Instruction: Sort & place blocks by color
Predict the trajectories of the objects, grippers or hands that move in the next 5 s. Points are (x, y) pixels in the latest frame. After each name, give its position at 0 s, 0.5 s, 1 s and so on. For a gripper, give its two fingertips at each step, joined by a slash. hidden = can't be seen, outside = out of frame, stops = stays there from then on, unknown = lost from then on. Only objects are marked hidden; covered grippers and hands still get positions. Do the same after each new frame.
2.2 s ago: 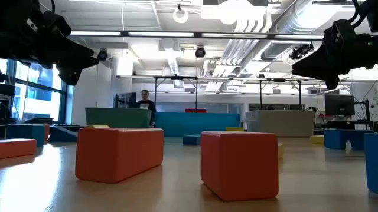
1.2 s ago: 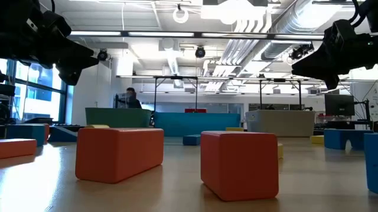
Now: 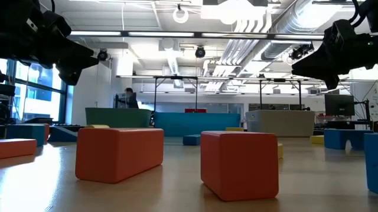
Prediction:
robot's right gripper: (292, 69)/(292, 73) (292, 69)/(292, 73) (292, 69)/(292, 73) (292, 69)/(292, 73) (292, 69)/(292, 73) (292, 69)/(292, 73) (293, 68)/(292, 72) (295, 29)/(291, 44) (285, 1)/(283, 16) (262, 44)/(263, 58) (232, 53)/(234, 68)

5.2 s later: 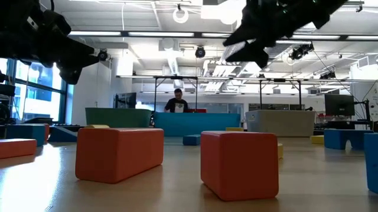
small yellow block: (234, 132) (234, 132) (234, 132) (234, 132) (234, 132) (234, 132) (210, 98) (212, 73) (243, 80) (266, 88) (276, 105)
robot's left gripper: (98, 60)/(94, 52) (98, 60)/(94, 52) (98, 60)/(94, 52) (98, 61)/(94, 53) (98, 61)/(93, 53) (98, 62)/(94, 53) (98, 62)/(95, 53) (98, 62)/(95, 53) (102, 64)/(101, 55) stops
robot's right gripper: (221, 45)/(223, 59) (223, 81)/(226, 88) (229, 117)/(232, 119) (231, 125)/(235, 125) (233, 142)/(238, 140) (235, 142)/(237, 141) (208, 101)/(211, 102) (214, 78)/(216, 76) (242, 83)/(245, 80) (267, 95)/(271, 93) (272, 109)/(277, 109)

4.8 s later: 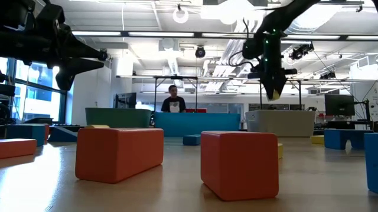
robot's left gripper: (103, 65)/(103, 57) (104, 65)/(103, 57) (104, 65)/(103, 57) (104, 66)/(103, 55) (102, 50)/(101, 37) (92, 59)/(89, 50) (99, 78)/(97, 70) (86, 98)/(84, 94) (72, 124)/(70, 123) (65, 128)/(61, 127) (62, 134)/(57, 135)
robot's right gripper: (271, 100)/(276, 99) (275, 121)/(280, 121) (274, 125)/(280, 125) (267, 117)/(277, 118) (244, 90)/(253, 91) (226, 61)/(235, 63) (221, 53)/(231, 56) (222, 54)/(230, 56) (225, 55)/(234, 58) stops

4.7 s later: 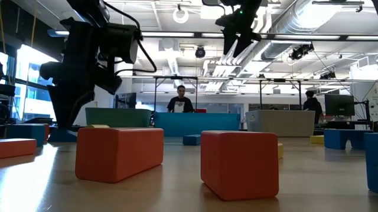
blue triangular block: (63, 135) (66, 128) (69, 120) (81, 103) (125, 71) (127, 80) (122, 101) hidden hidden hidden hidden
robot's left gripper: (64, 129)/(60, 129) (59, 139)/(53, 140) (58, 139)/(54, 140) (76, 107)/(73, 104) (130, 73)/(132, 69) (123, 85)/(127, 84) (119, 110)/(124, 109) (119, 111)/(128, 109) (122, 92)/(130, 87) (118, 81)/(125, 74) (117, 78)/(125, 70)
robot's right gripper: (225, 55)/(234, 58) (225, 55)/(234, 58) (225, 55)/(234, 58) (222, 53)/(231, 58) (221, 52)/(228, 57) (220, 52)/(225, 55) (215, 49)/(220, 52) (214, 48)/(218, 51) (203, 33)/(206, 41) (197, 8)/(196, 20) outside/(188, 10)

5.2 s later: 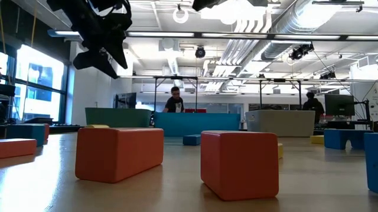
red cube: (239, 165) (239, 165) (239, 165) (239, 165) (236, 159) (217, 130) (199, 101) (185, 81) (186, 89) (193, 94) (197, 101)
robot's left gripper: (116, 78)/(125, 69) (112, 74)/(123, 63) (110, 72)/(119, 61) (106, 73)/(115, 62) (106, 73)/(115, 62) (104, 73)/(113, 63) (97, 76)/(106, 66) (97, 77)/(107, 68) (104, 78)/(114, 73) (106, 81)/(116, 78) (118, 78)/(127, 74)
robot's right gripper: outside/(197, 9) outside/(209, 12) (232, 2)/(204, 41) (278, 81)/(224, 107) (277, 184)/(226, 170) (248, 176)/(228, 172) (209, 112)/(201, 114) (186, 86)/(183, 86) (188, 93)/(188, 93) (193, 96)/(195, 96) (194, 104)/(196, 105)

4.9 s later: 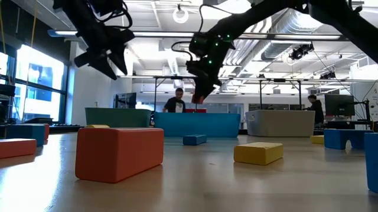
red cube: (197, 99) (196, 111) hidden hidden hidden hidden hidden hidden hidden hidden hidden
yellow rectangular block: (96, 131) (96, 131) (96, 131) (96, 131) (96, 131) (96, 131) (97, 131) (115, 113) (145, 75) (148, 58) (148, 34)
robot's left gripper: (117, 79)/(126, 75) (116, 82)/(127, 75) (109, 87)/(121, 80) (103, 98)/(119, 92) (88, 119)/(106, 117) (82, 133)/(99, 133) (84, 138)/(92, 139) (103, 120)/(109, 119) (142, 82)/(145, 78) (147, 65)/(149, 60) (149, 41)/(151, 36)
robot's right gripper: (195, 101)/(198, 102) (194, 114)/(196, 115) (196, 114)/(199, 115) (194, 114)/(197, 114) (197, 114)/(200, 115) (197, 114)/(200, 115) (197, 114)/(200, 115) (187, 92)/(189, 98) (172, 50)/(170, 62) (156, 32)/(154, 44) (155, 23)/(154, 34)

